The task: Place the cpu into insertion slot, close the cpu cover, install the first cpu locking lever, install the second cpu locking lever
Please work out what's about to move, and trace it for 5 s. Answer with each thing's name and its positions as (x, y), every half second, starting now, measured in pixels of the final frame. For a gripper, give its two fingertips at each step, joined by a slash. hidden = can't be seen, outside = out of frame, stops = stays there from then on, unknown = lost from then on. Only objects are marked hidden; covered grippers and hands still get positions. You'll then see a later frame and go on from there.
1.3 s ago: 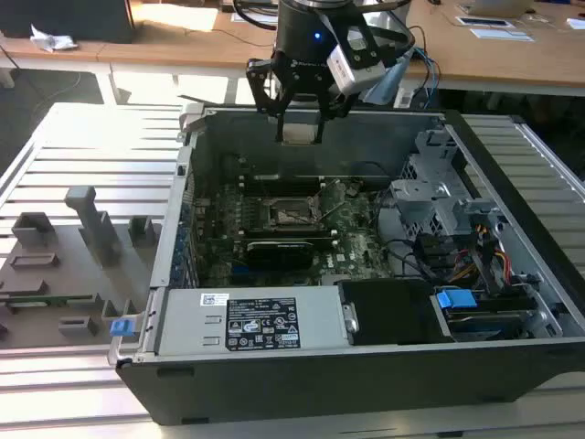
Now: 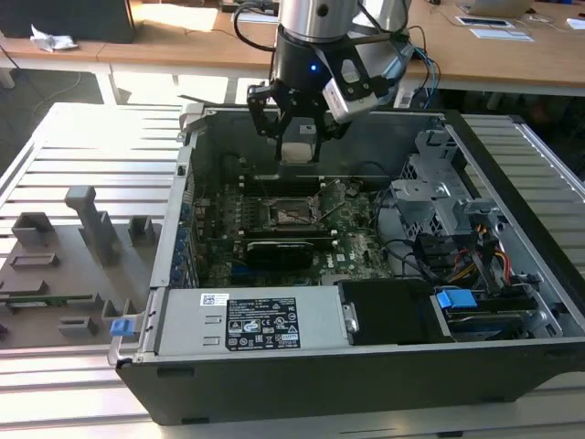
silver CPU chip: (296, 153) (296, 158) (295, 164) (295, 170) (294, 175) (296, 180) (297, 185) (299, 188) stops
gripper: (313, 158)/(281, 157) (312, 166)/(281, 165) (311, 170)/(281, 170) (311, 175)/(280, 174) (310, 181)/(280, 180) (309, 188)/(280, 187) (311, 193)/(281, 192) (314, 195)/(285, 194) stops

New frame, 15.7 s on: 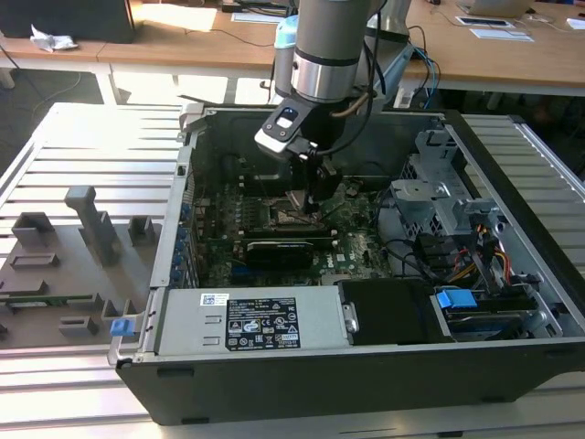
gripper: (310, 211)/(299, 193) (309, 212)/(299, 193) (307, 212)/(300, 193) (305, 212)/(301, 193) (304, 212)/(301, 193) (304, 212)/(301, 193) (303, 203)/(300, 185) (302, 194)/(299, 177) (301, 196)/(298, 179) (300, 203)/(297, 185) (299, 210)/(297, 192)

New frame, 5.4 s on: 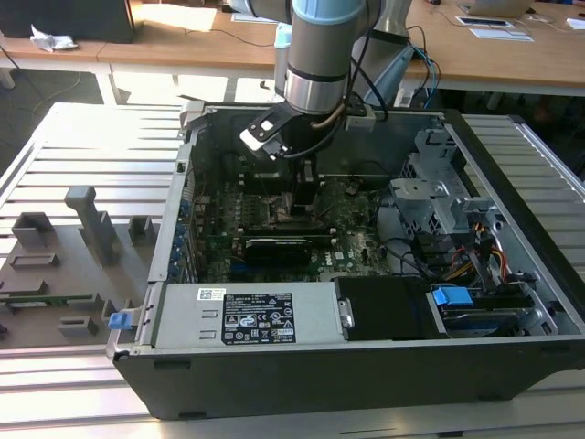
gripper: (298, 214)/(295, 196) (297, 216)/(295, 198) (296, 219)/(293, 201) (295, 218)/(293, 200) (292, 219)/(290, 202) (292, 220)/(290, 203) (292, 222)/(290, 204) (292, 222)/(290, 204) (292, 223)/(289, 202) (293, 214)/(290, 194) (287, 210)/(286, 197)

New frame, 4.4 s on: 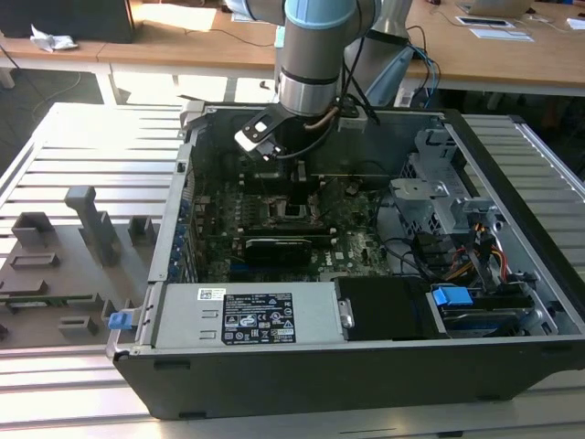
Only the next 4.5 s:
gripper: (293, 215)/(290, 195) (289, 210)/(288, 197) (283, 207)/(282, 201) (283, 204)/(283, 204) (283, 206)/(283, 206) (283, 208)/(283, 208) (286, 210)/(286, 210) (293, 209)/(293, 209) (295, 198)/(295, 198) (296, 187)/(296, 186)

